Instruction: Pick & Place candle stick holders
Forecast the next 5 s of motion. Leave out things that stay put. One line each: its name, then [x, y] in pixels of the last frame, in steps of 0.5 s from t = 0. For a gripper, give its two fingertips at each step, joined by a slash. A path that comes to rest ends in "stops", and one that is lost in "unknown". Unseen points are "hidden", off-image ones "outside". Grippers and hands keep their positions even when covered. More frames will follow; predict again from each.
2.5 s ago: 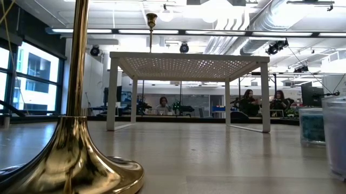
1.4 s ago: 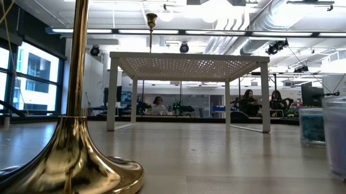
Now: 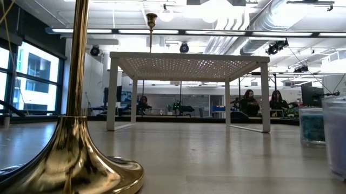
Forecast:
robot's right gripper: outside outside outside outside outside outside outside outside outside outside [196, 7]/[203, 13]

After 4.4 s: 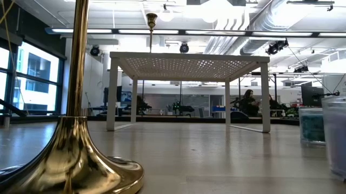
yellow candle in glass jar: hidden hidden [206, 26] [208, 42] [210, 52] hidden hidden hidden hidden hidden hidden
robot's right gripper: outside [197, 3]/[204, 10] [190, 24]/[196, 31] [192, 41]/[198, 47] [201, 59]/[208, 62] [207, 68]/[213, 72] [207, 71]/[213, 75] [207, 73]/[213, 77] [206, 71]/[211, 76] stops

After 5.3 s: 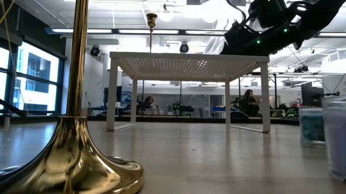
robot's right gripper: [208, 67]/[214, 72] [209, 67]/[215, 72] [209, 67]/[216, 71] [209, 67]/[215, 71] [207, 61]/[213, 67] [208, 62]/[213, 68] [210, 66]/[217, 71] [211, 63]/[217, 68] [219, 54]/[225, 59] [235, 37]/[238, 44] [260, 11]/[252, 28]

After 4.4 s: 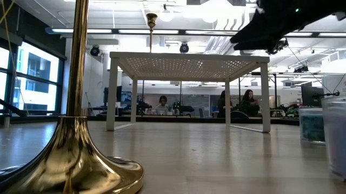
robot's right gripper: [230, 41]/[234, 48] [253, 19]/[248, 32] outside/[262, 12] outside outside/[256, 1] outside outside outside outside outside outside

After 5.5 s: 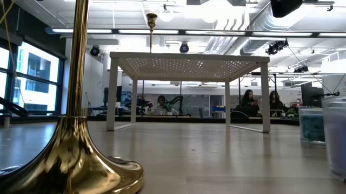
brass candlestick holder: [73, 110] [74, 110] [83, 102] [110, 72] [146, 29] [175, 7] [188, 9] [182, 19] [179, 29] [180, 32] [181, 33]
robot's left gripper: outside outside outside outside outside outside outside outside [183, 3]/[183, 2] [183, 8]/[183, 7] [184, 13]/[184, 13]

